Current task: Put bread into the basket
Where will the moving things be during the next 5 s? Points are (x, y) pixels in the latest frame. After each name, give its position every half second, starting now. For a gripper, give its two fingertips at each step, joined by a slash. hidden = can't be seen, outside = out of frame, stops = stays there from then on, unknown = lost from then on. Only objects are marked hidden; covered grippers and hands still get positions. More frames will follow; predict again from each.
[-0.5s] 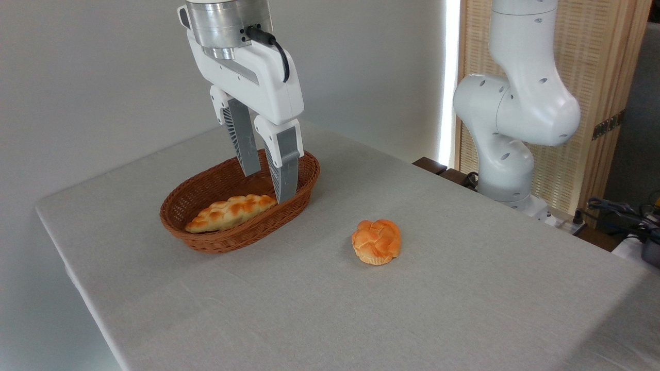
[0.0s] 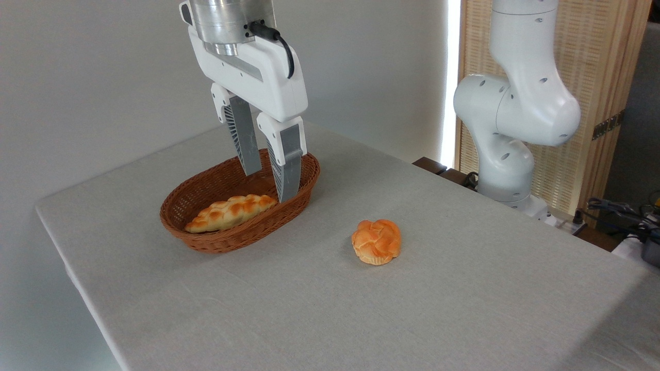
round orange bread roll: (376, 242) (376, 242) (376, 242) (375, 242) (371, 242) (367, 241) (357, 237) (327, 195) (285, 167) (268, 168) (267, 175)
robot gripper: (253, 172)/(289, 199) (299, 188)/(328, 215) (345, 204)/(368, 231) (372, 216)/(390, 241) (370, 223)/(384, 242) (369, 230)/(379, 244) (359, 227)/(367, 238) (329, 181)/(340, 192) (287, 156)/(297, 163) (269, 156)/(280, 165) (264, 157)/(278, 169)

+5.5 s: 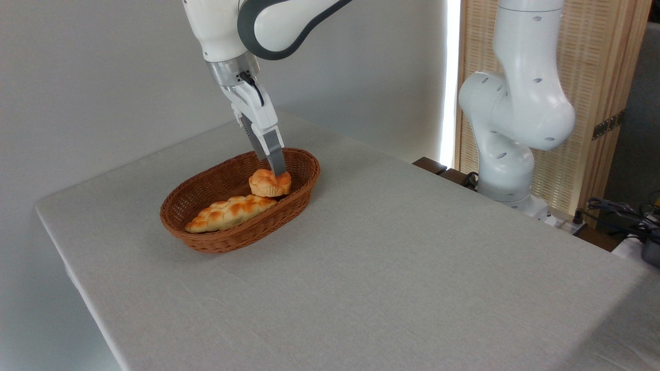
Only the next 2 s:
robot gripper: (263, 158)/(280, 174) (258, 150)/(278, 170) (254, 172)/(288, 198) (253, 175)/(289, 201) (252, 178)/(290, 203)

